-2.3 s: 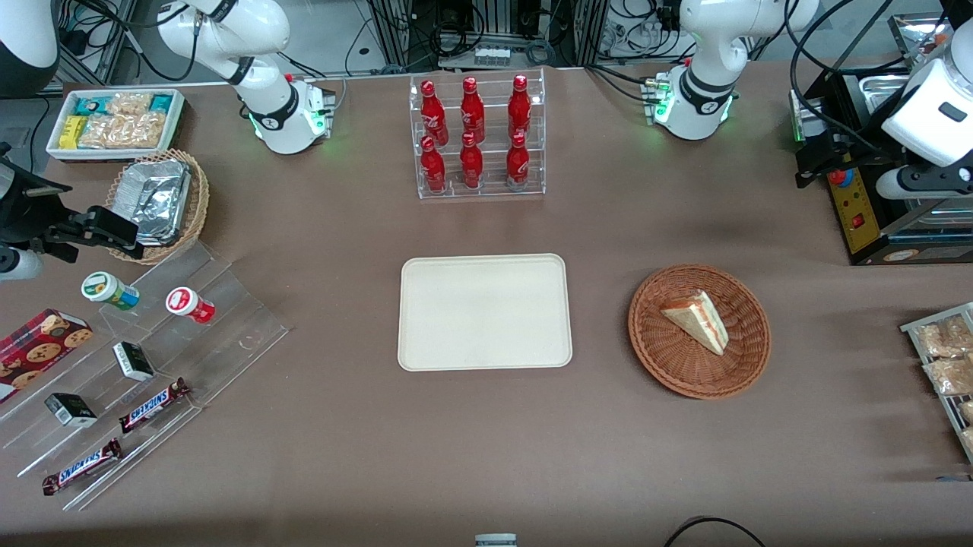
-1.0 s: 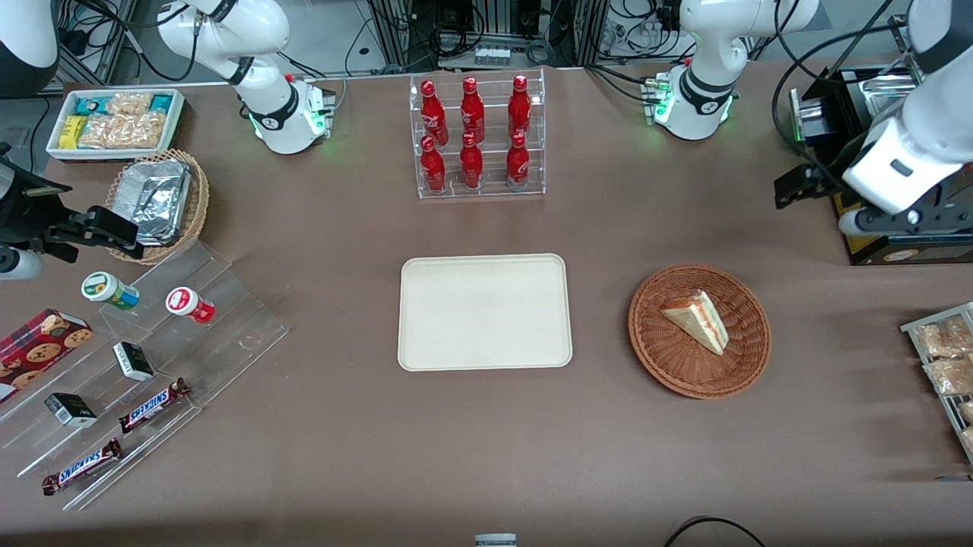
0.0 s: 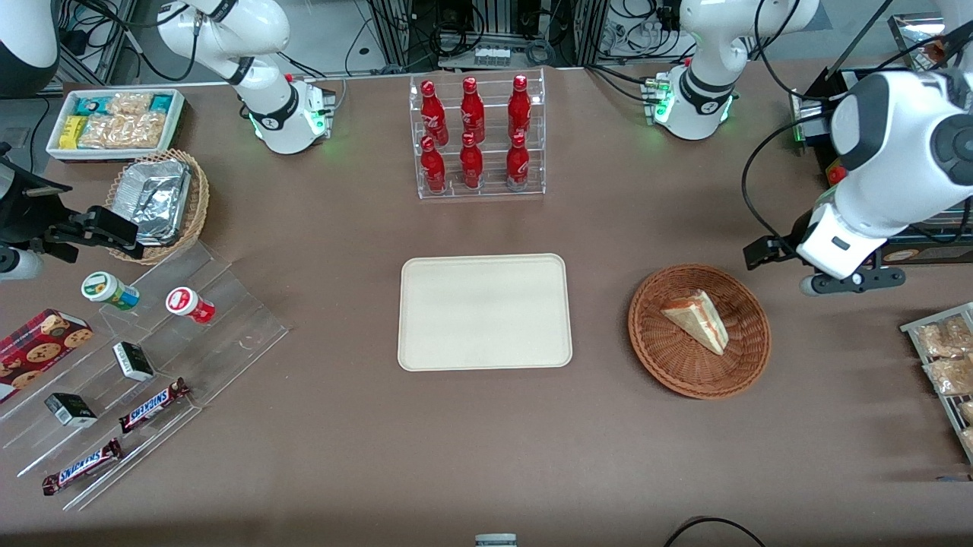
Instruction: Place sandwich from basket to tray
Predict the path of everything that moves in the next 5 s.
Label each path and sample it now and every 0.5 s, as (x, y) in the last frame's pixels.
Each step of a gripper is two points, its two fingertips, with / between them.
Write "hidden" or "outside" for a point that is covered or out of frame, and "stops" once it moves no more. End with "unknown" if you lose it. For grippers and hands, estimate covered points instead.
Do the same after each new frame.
triangular sandwich: (698, 321) (698, 321) (698, 321) (698, 321) (698, 321) (698, 321) (697, 321) (696, 322) (702, 323) (698, 319) (654, 313)
gripper: (750, 265)/(799, 259) (739, 285)/(782, 268) (720, 300)/(756, 275) (710, 307)/(741, 281) (699, 312)/(727, 284) (692, 319)/(719, 290) (687, 320)/(713, 292) (683, 317)/(694, 303) (690, 314)/(695, 308) (693, 301)/(698, 298) (656, 284)/(663, 282)

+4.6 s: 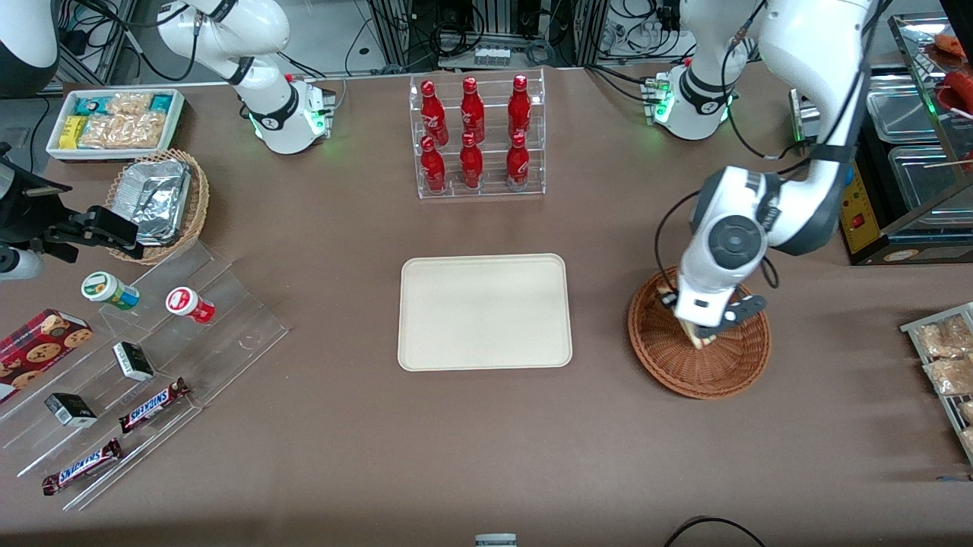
triangular sandwich: (696, 318) (637, 312) (577, 305) (528, 301) (513, 303) stops
gripper: (682, 297)/(688, 293) (641, 281)/(648, 280) (573, 272)/(580, 272) (524, 279)/(530, 279) (511, 285)/(517, 285) (512, 287)/(519, 288) (515, 289)/(521, 289) (509, 289)/(530, 290) (498, 292)/(538, 292) (508, 301)/(550, 299) (533, 315)/(579, 309)

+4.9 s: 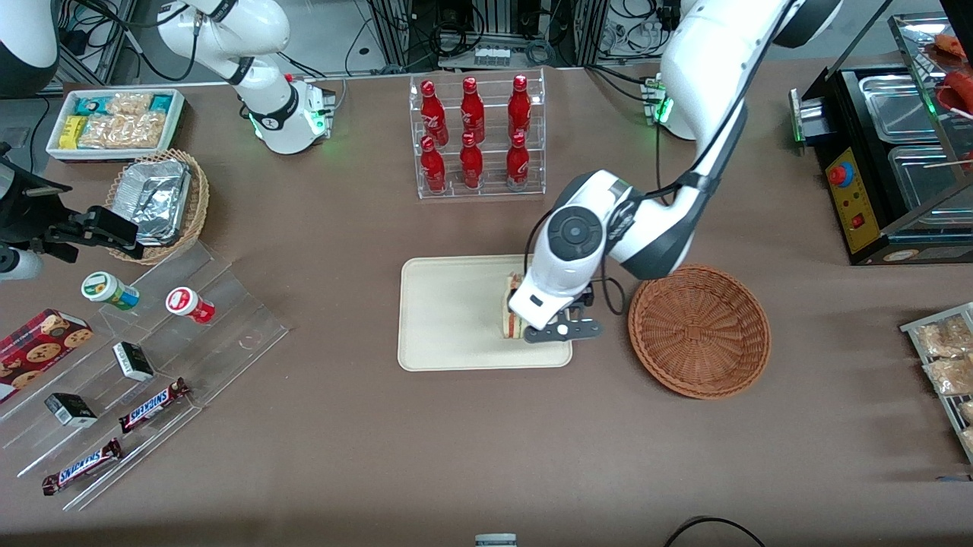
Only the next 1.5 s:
gripper: (523, 313)/(568, 308) (562, 324)/(610, 314) (622, 333)/(675, 320) (727, 314)/(785, 297)

